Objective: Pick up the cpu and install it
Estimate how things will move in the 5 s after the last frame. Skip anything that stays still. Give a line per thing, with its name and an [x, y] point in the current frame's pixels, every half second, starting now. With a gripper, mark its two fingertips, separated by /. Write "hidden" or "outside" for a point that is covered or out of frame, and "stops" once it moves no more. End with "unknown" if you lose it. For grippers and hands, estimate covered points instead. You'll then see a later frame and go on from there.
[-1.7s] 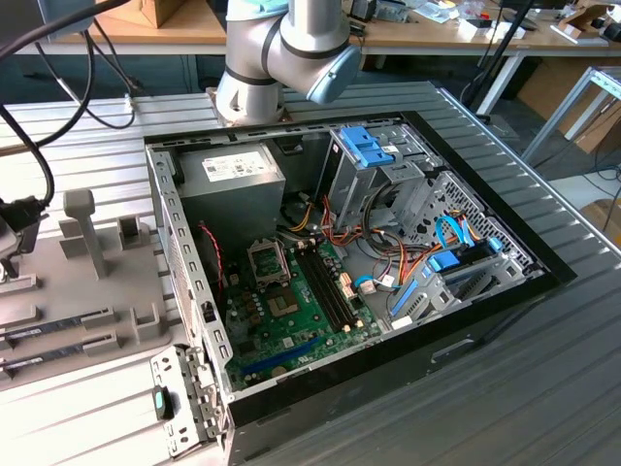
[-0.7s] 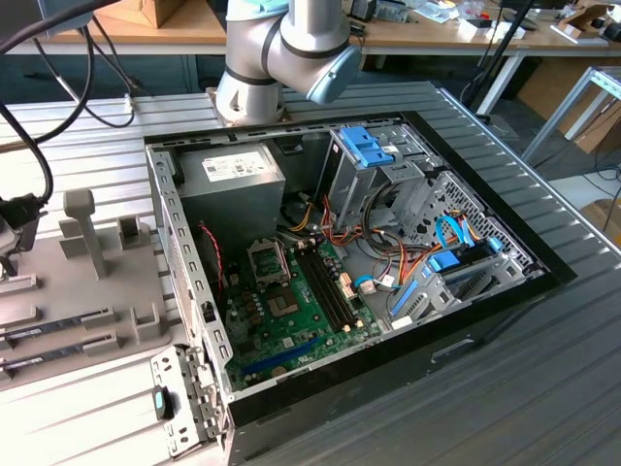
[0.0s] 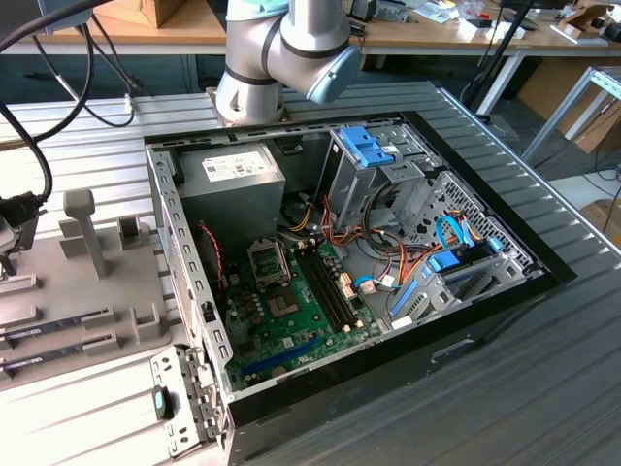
gripper: [9, 269]/outside [8, 268]/outside [7, 266]/outside [7, 265]/outside [6, 264]/outside [6, 264]/outside [5, 263]/outside [4, 261]/outside [3, 259]/outside stops

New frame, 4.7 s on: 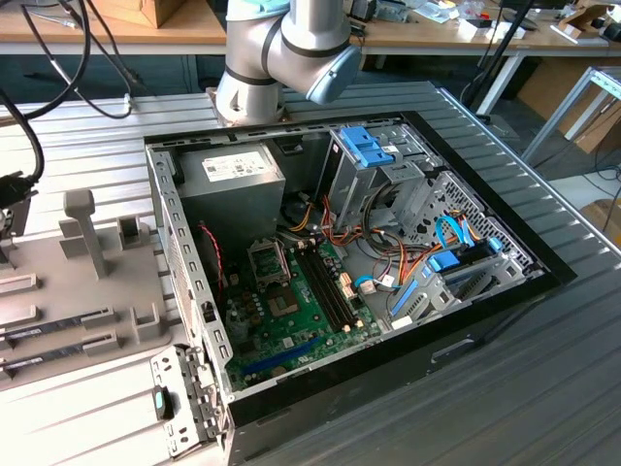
gripper: [1, 257]/outside [0, 256]/outside outside outside outside outside outside stops

